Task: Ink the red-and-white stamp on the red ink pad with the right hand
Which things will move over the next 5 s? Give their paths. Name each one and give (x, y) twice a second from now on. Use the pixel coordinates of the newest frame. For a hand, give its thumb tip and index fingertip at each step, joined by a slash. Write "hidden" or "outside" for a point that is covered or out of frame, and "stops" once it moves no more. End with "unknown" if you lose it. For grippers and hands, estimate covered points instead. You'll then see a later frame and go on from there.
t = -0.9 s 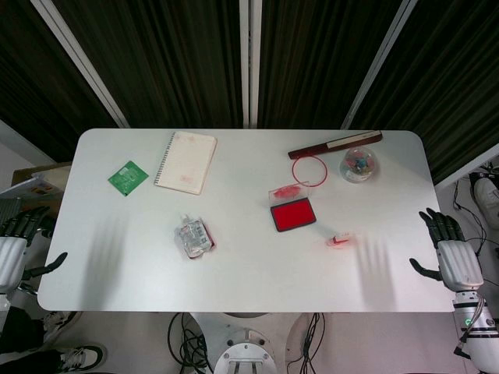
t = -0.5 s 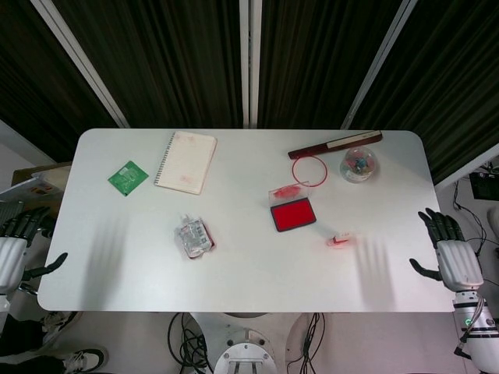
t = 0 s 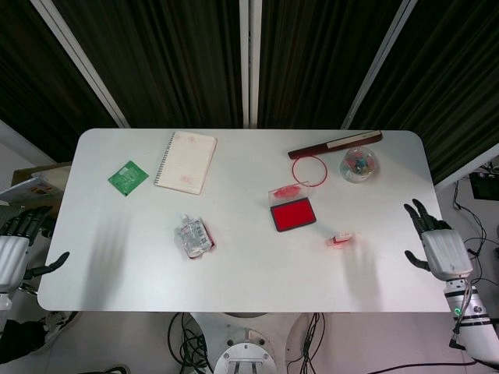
red-and-white stamp: (342, 238) (342, 238) (342, 238) (342, 238) (342, 238) (342, 238) (342, 237) (342, 235) (339, 226) (319, 211) (309, 210)
right robot hand: (405, 252)/(404, 204) (367, 243)/(355, 201) (348, 244)/(335, 210) (342, 245)/(333, 221) (342, 242)/(338, 228) (341, 241)/(339, 231) (341, 240)/(339, 232) (341, 238)/(339, 231) (338, 229)/(336, 222) (317, 214)/(313, 207) (306, 213)/(302, 205)

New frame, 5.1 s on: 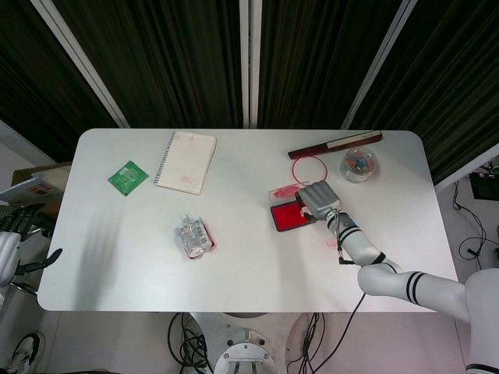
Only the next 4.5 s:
red-and-white stamp: (308, 210) (304, 213) (304, 213) (310, 217) (326, 228) (332, 237) stops
right robot hand: (305, 213)/(301, 206) (301, 215)/(299, 208) (300, 215)/(297, 208) (306, 220)/(303, 212) (323, 231)/(320, 223) (329, 239)/(326, 231) (330, 242)/(327, 234) (332, 243)/(326, 232) (336, 245)/(320, 219) (398, 242)/(398, 196)

